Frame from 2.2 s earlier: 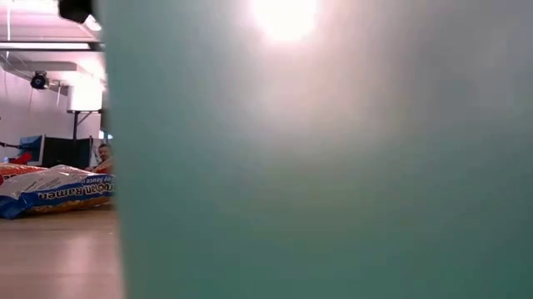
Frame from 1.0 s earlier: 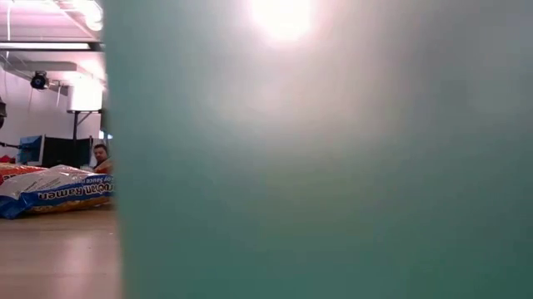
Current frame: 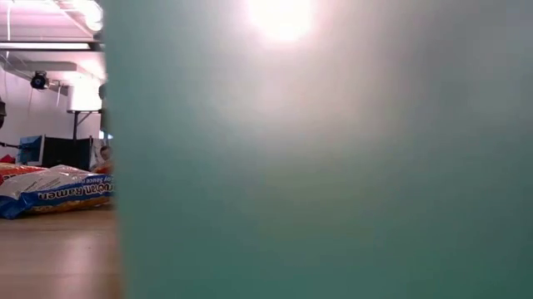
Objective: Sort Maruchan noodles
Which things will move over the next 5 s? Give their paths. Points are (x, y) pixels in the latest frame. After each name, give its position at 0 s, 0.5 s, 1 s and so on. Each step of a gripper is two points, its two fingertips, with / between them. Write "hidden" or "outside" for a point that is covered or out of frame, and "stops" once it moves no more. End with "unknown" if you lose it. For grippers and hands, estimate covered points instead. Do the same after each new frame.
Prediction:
right gripper: (121, 166)/(171, 166) (117, 189)/(165, 189) (123, 189)/(162, 189) outside outside outside outside outside outside outside outside

